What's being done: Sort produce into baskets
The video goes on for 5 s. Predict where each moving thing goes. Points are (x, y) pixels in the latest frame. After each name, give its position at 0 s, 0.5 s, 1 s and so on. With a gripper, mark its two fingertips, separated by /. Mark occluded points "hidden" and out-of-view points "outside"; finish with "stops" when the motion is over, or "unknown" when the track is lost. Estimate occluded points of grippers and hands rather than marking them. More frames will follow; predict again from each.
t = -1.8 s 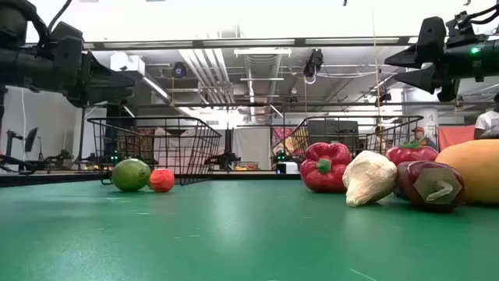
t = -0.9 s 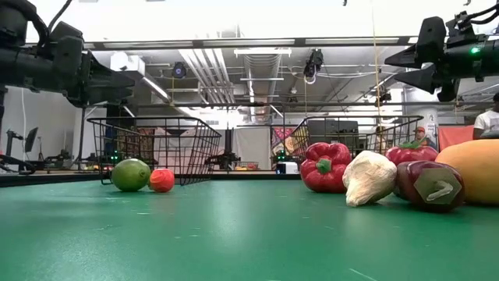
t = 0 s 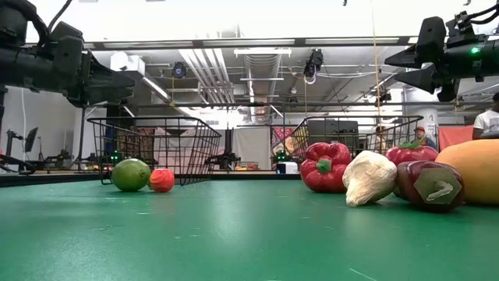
green lime: (131, 175) (131, 175) (131, 175) (131, 175) (131, 175) (131, 175) (131, 175) (131, 175) (131, 174) (137, 148) (153, 109)
robot's left gripper: (131, 92)/(133, 84) (131, 92)/(133, 84) (131, 92)/(133, 84) (132, 83)/(133, 60) (132, 33)/outside (138, 70)/(127, 44) (137, 129)/(117, 131) (137, 155)/(121, 167) (135, 172)/(119, 186) (133, 162)/(122, 170) (167, 69)/(169, 71)
robot's right gripper: (382, 70)/(391, 82) (382, 70)/(391, 82) (382, 70)/(391, 82) (381, 31)/(378, 54) (350, 30)/(353, 50) (333, 37)/(339, 54) (331, 43)/(338, 59) (329, 46)/(337, 62) stops

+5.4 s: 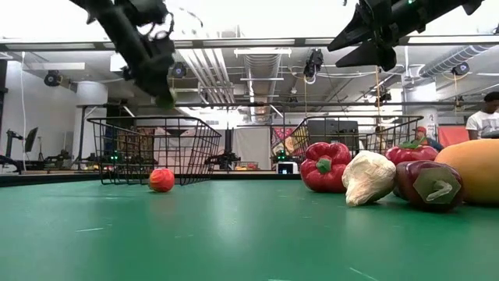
green lime: (164, 98) (162, 129) (164, 155) (163, 172) stops
robot's left gripper: (164, 103)/(170, 104) (159, 136)/(164, 138) (163, 138)/(170, 140) (172, 125)/(180, 126) (182, 73)/(184, 69) (172, 59)/(166, 58) stops
robot's right gripper: (328, 50)/(335, 65) (328, 49)/(335, 65) (328, 50)/(335, 65) (328, 50)/(335, 65) (326, 44)/(333, 62) (323, 23)/(330, 45) (363, 67)/(376, 84) (335, 123)/(354, 126) (327, 142)/(346, 140) (319, 165)/(336, 158) (323, 164)/(332, 161)

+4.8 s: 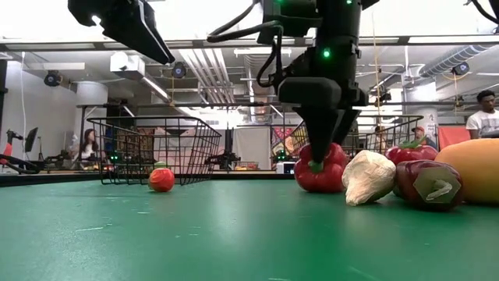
red bell pepper: (321, 168) (320, 162) (308, 124) (286, 66) (322, 99) (343, 131) (346, 140) (347, 149) (346, 161) (347, 166) (349, 167)
robot's left gripper: (172, 61)/(166, 62) (172, 61)/(167, 61) (174, 59)/(169, 59) (179, 39)/(179, 37) (181, 32)/(181, 30) (177, 36)/(179, 34) (174, 39)/(176, 37) (172, 43)/(173, 39) (169, 46)/(167, 37) (167, 83)/(158, 79) (160, 135)/(141, 146)
robot's right gripper: (321, 165)/(333, 160) (325, 164)/(331, 161) (311, 109)/(317, 113) (288, 48)/(294, 56) (338, 94)/(345, 94) (345, 132)/(352, 129) (344, 136)/(351, 133) (343, 136)/(351, 132) (340, 127)/(353, 121) (325, 80)/(339, 80) (320, 53)/(332, 57)

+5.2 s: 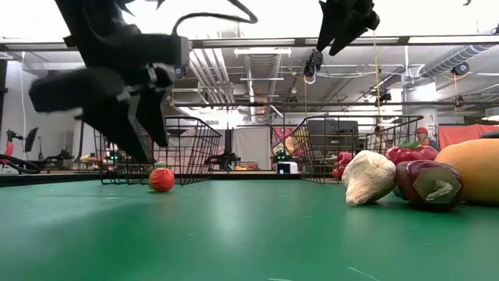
small red-orange fruit: (161, 180) (161, 180) (161, 180) (164, 150) (169, 116) (177, 73) (172, 121) (163, 143) (145, 174) (140, 175) (140, 175)
robot's left gripper: (161, 149)/(143, 163) (170, 161)/(158, 178) (166, 179)/(156, 193) (161, 183)/(157, 189) (180, 90)/(178, 90) (178, 78)/(182, 76) (174, 126)/(177, 125) (166, 138)/(172, 137) (169, 133)/(177, 133) (184, 68)/(188, 66) (172, 13)/(171, 2)
robot's right gripper: (320, 51)/(332, 56) (320, 52)/(332, 56) (320, 52)/(332, 56) (320, 52)/(332, 57) (320, 52)/(331, 56) (320, 53)/(331, 57) (325, 63)/(335, 66) (326, 65)/(336, 67) (328, 64)/(336, 68) (353, 45)/(347, 57) (376, 91)/(354, 97)

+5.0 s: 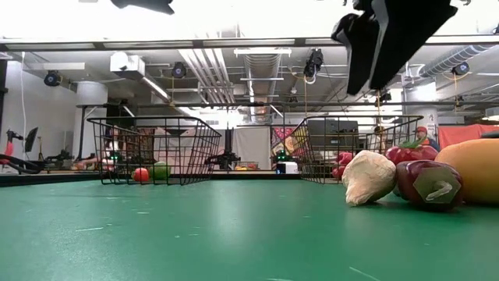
white garlic bulb: (369, 178) (369, 178) (368, 178) (350, 151) (304, 76) (317, 63) (328, 128) (327, 170) stops
robot's left gripper: (172, 13)/(171, 2) (170, 11)/(169, 0) (172, 18)/(171, 8) (171, 22)/(171, 13) (168, 38)/(169, 30) (168, 39)/(169, 31) (161, 53)/(160, 44) (148, 65)/(146, 53) (166, 82)/(167, 73) (185, 82)/(183, 77) (190, 80)/(187, 77)
robot's right gripper: (376, 91)/(354, 97) (387, 146)/(357, 145) (380, 188)/(358, 181) (367, 177)/(355, 174) (291, 74)/(293, 78) (322, 68)/(335, 68) (322, 75)/(341, 73) (307, 68)/(325, 70) (283, 44)/(295, 54) (283, 52)/(294, 62) (297, 32)/(301, 64)

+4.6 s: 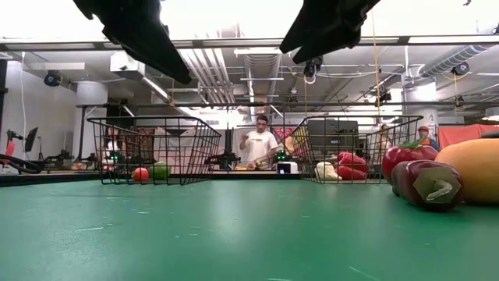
red tomato with green stem: (411, 166) (411, 166) (411, 166) (411, 166) (411, 166) (411, 166) (410, 166) (405, 167) (396, 166) (377, 153) (263, 55)
robot's left gripper: (187, 81)/(184, 76) (191, 81)/(189, 77) (194, 81)/(193, 79) (190, 81)/(187, 81) (158, 65)/(152, 66) (155, 50)/(149, 47) (162, 48)/(157, 44) (166, 46)/(162, 41) (171, 52)/(168, 47) (175, 59)/(172, 54) (185, 44)/(173, 28)
robot's right gripper: (283, 52)/(295, 63) (302, 33)/(305, 67) (347, 63)/(356, 91) (417, 81)/(432, 89) (412, 96)/(437, 101) (402, 106)/(435, 110) (406, 146)/(440, 144) (401, 179)/(432, 177) (386, 176)/(411, 174) (362, 158)/(382, 161) (253, 51)/(256, 74)

